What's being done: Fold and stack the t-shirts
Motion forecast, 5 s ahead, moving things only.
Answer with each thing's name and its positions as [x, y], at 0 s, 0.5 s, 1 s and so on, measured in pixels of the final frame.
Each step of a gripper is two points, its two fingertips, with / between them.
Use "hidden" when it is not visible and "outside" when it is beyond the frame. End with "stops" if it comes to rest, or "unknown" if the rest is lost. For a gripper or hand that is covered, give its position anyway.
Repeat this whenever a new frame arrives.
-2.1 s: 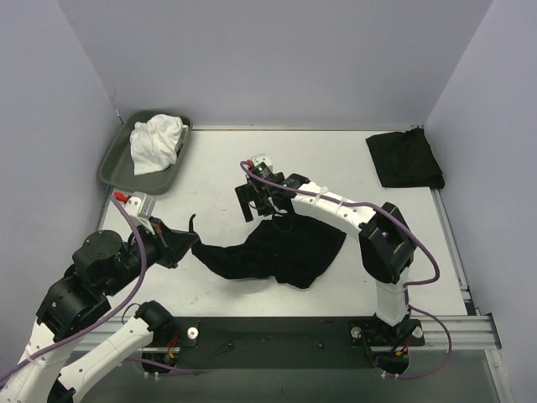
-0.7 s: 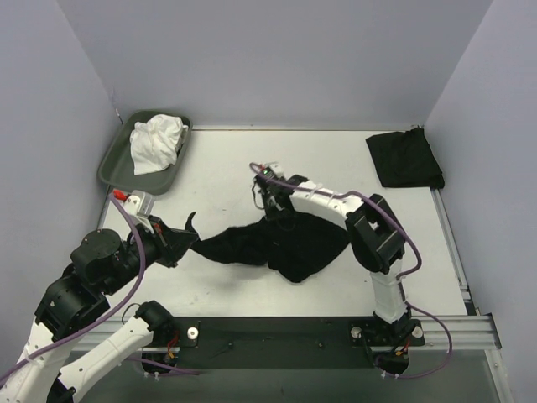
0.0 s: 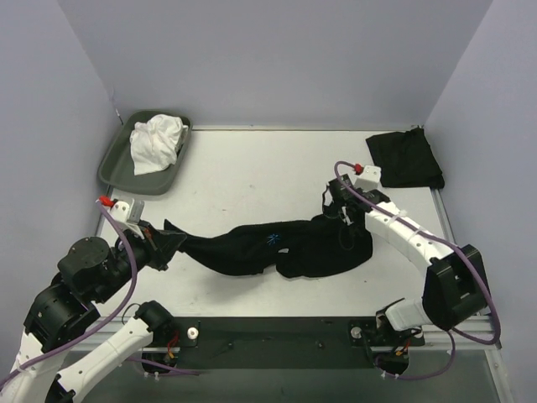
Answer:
black t-shirt with blue star print: [281, 247] [263, 238] [245, 229] [242, 237] [254, 245] [282, 245] [265, 242] [268, 256] [270, 260] stops
left gripper: [186, 234]/[185, 238] [156, 214]/[156, 218] [126, 194]/[126, 198] [85, 188]/[87, 192] [101, 199]/[103, 203] [222, 233]/[221, 237] [293, 277]/[292, 282] [338, 295]/[335, 309] [318, 266]/[316, 303] [317, 278]/[329, 308] [351, 270]/[363, 291]
right gripper: [329, 216]/[333, 217] [339, 195]/[342, 197] [349, 173]/[351, 178] [394, 174]/[393, 178] [398, 168]/[396, 172] [313, 140]/[315, 144] [217, 160]/[225, 163] [221, 205]/[238, 210] [273, 200]/[290, 220] [292, 203]/[297, 229] [315, 199]/[318, 232]

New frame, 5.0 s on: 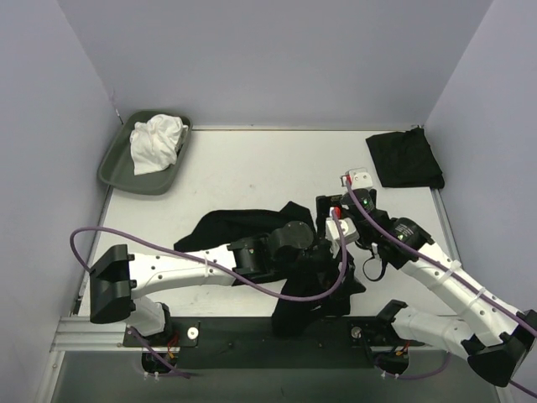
left gripper: [354, 269]/[366, 290] [295, 245]/[293, 266] [228, 228]/[226, 250] [215, 211]/[218, 245] [215, 197]/[220, 229] [212, 188]/[221, 219] [207, 180]/[221, 212] [202, 173]/[220, 205] [195, 173]/[217, 205] [194, 176]/[216, 207] [196, 182]/[218, 214]
right gripper: [317, 198]/[320, 232] [312, 215]/[317, 247] [284, 243]/[295, 278] [272, 252]/[287, 286] [288, 268]/[296, 286] [304, 256]/[308, 266] [318, 230]/[323, 237] [332, 204]/[337, 209] [294, 243]/[301, 248] [265, 286]/[283, 293] [250, 275]/[266, 283]

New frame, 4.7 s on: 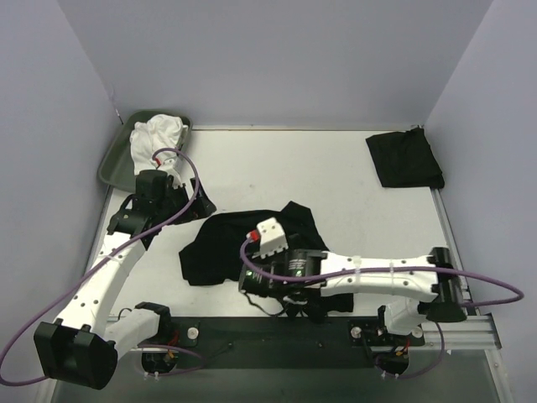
black t-shirt with blue star print: [270, 257] [270, 257] [270, 257] [270, 257] [270, 257] [270, 256] [270, 256] [271, 250] [280, 238] [289, 235] [290, 235]
left gripper: [195, 178]/[216, 209] [198, 185]/[219, 217] [196, 190]/[218, 222] [193, 192]/[216, 222] [193, 195]/[216, 226] [193, 199]/[216, 231] [203, 207]/[222, 240] [221, 204]/[232, 234] [212, 168]/[224, 195] [198, 158]/[217, 187] [201, 185]/[217, 215]
right gripper: [260, 281]/[279, 290] [243, 271]/[257, 278] [231, 268]/[243, 275] [235, 259]/[242, 264] [252, 257]/[256, 260] [272, 261]/[275, 264] [298, 264]/[302, 267] [328, 258]/[331, 262] [359, 233]/[360, 238] [374, 219]/[375, 223] [370, 221]/[371, 225]

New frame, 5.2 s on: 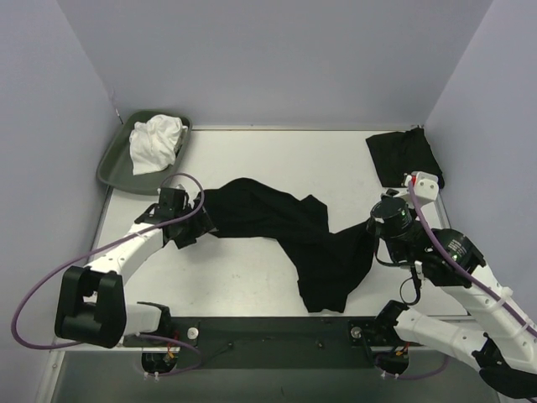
black t-shirt with blue star print: [290, 235] [290, 235] [290, 234] [285, 229] [277, 235] [268, 240] [262, 243] stops
left gripper: [201, 201]/[216, 231] [200, 205]/[209, 223] [199, 205]/[202, 209] [188, 176]/[188, 182] [189, 194]/[193, 208] [189, 211]/[197, 234] [188, 226]/[199, 254] [183, 237]/[194, 264] [182, 246]/[189, 267] [181, 254]/[184, 268] [181, 262]/[180, 269]
right gripper: [369, 222]/[370, 226] [370, 222]/[371, 227] [371, 218]/[372, 222] [368, 200]/[369, 204] [357, 213]/[359, 217] [347, 225]/[350, 229] [336, 233]/[340, 238] [326, 231]/[332, 242] [323, 232]/[329, 243] stops

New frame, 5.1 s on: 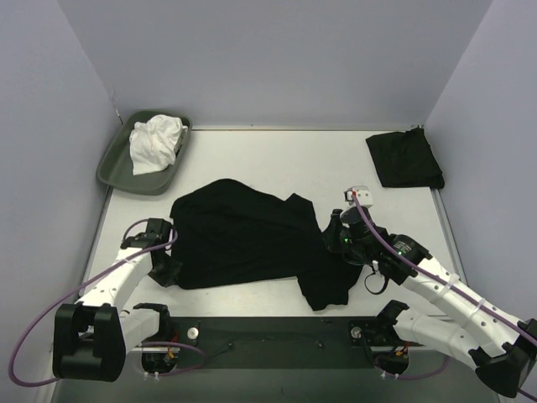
black t-shirt with blue star print: [262, 243] [281, 224] [292, 203] [271, 212] [260, 197] [284, 122] [288, 113] [282, 180] [284, 205] [287, 216] [287, 217]
left gripper: [180, 264]/[179, 269] [165, 178]/[164, 183] [158, 105]/[157, 110] [146, 68]/[147, 73] [144, 47]/[144, 52] [162, 37]/[161, 41] [173, 86]/[172, 90] [195, 190]/[194, 193] [189, 208]/[187, 213] [192, 185]/[184, 199] [218, 175]/[207, 193]
right gripper: [324, 237]/[327, 243] [367, 176]/[369, 181] [420, 146]/[418, 151] [415, 124]/[412, 129] [394, 55]/[392, 61] [400, 15]/[400, 21] [380, 87]/[379, 92] [366, 196]/[366, 200] [377, 220]/[380, 223] [383, 218]/[412, 216] [328, 185]/[345, 189]

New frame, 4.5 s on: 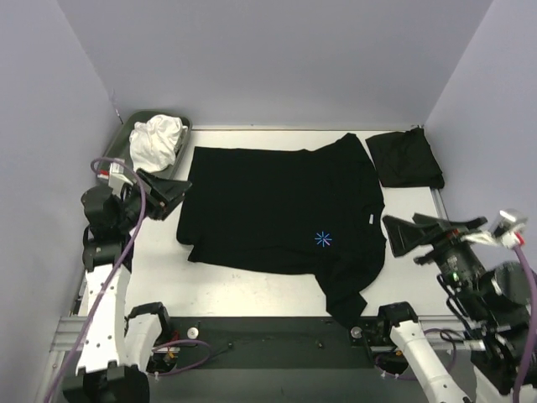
black t-shirt with blue star print: [287, 217] [287, 217] [287, 217] [286, 214] [283, 210] [283, 202] [284, 200] stops
left gripper: [192, 183]/[184, 198] [220, 175]/[209, 192] [228, 182]/[215, 196] [231, 180]/[218, 193] [230, 170]/[219, 183] [229, 158]/[221, 172] [225, 174]/[215, 188] [221, 192]/[208, 206] [221, 213]/[204, 226] [221, 231]/[207, 242] [222, 234]/[207, 245]
right gripper: [383, 217]/[415, 215] [323, 182]/[338, 187] [315, 192]/[335, 196] [311, 184]/[333, 189] [309, 163]/[330, 171] [309, 144]/[328, 158] [313, 198]/[331, 206] [317, 256]/[333, 257] [307, 299]/[323, 304] [310, 307]/[324, 311] [311, 307]/[316, 310]

